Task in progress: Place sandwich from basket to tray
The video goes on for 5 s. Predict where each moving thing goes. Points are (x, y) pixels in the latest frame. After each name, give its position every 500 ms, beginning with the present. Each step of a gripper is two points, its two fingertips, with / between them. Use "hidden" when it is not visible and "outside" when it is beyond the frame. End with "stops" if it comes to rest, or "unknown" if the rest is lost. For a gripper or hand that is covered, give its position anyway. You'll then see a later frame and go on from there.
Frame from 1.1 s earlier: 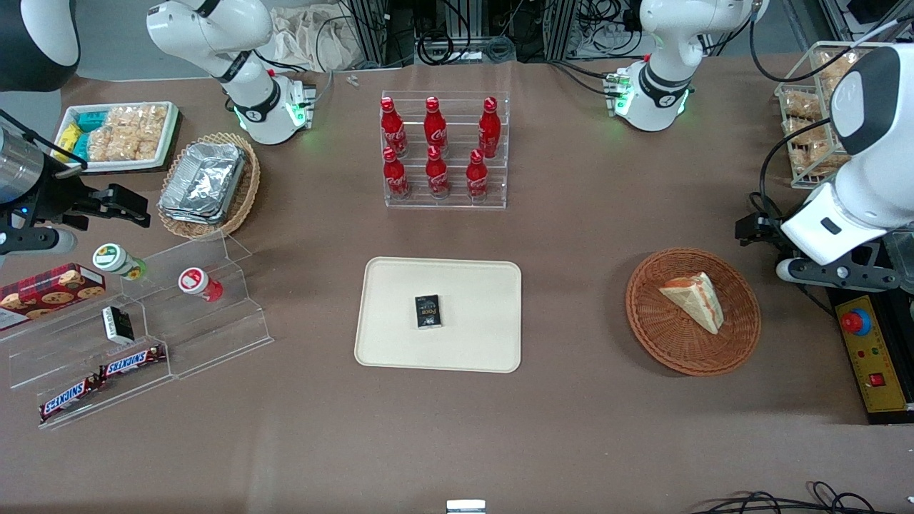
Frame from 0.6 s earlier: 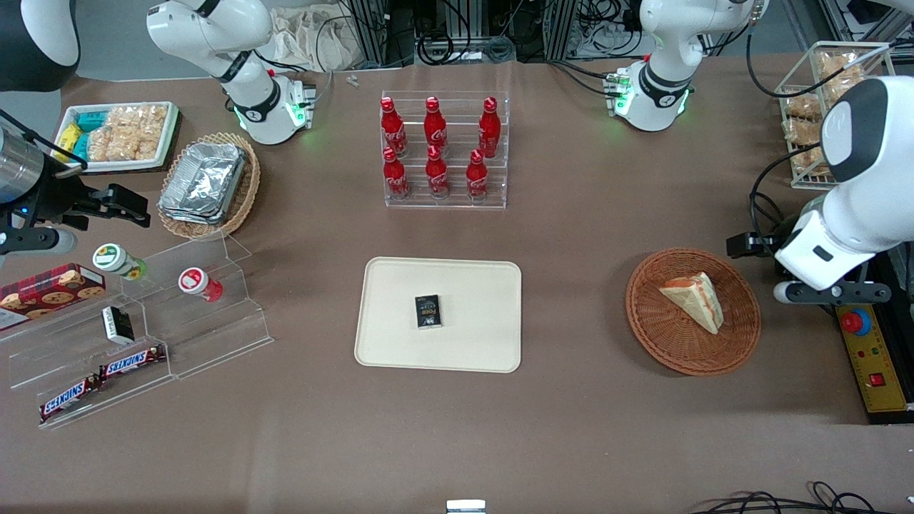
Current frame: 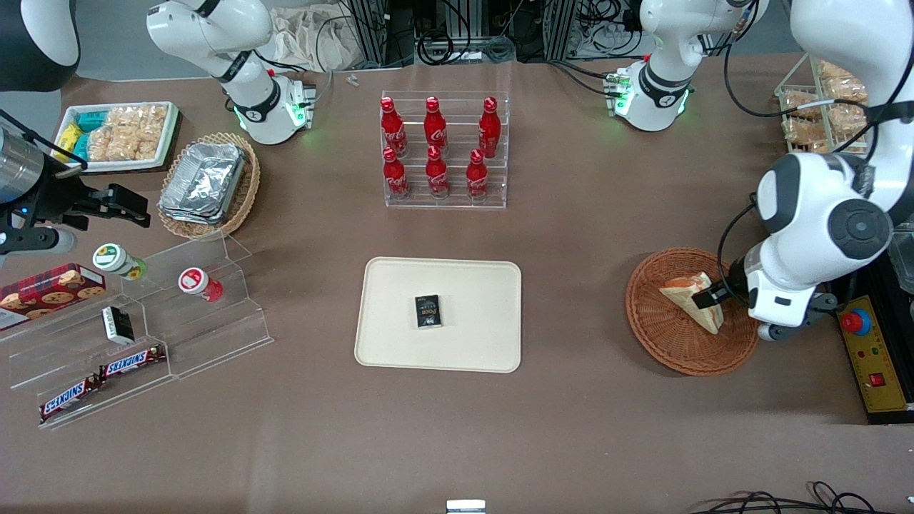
wrapped triangular sandwich: (695, 300) (695, 300) (695, 300) (694, 301) (696, 304) (673, 299) hidden hidden hidden hidden (500, 313)
gripper: (704, 306)/(740, 284) (698, 306)/(731, 283) (690, 308)/(719, 284) (692, 315)/(707, 298) (712, 314)/(718, 307) (677, 305)/(685, 299) (530, 320)/(539, 316) (494, 310)/(502, 309) (492, 314)/(508, 311) (496, 322)/(538, 313) (611, 326)/(659, 310)

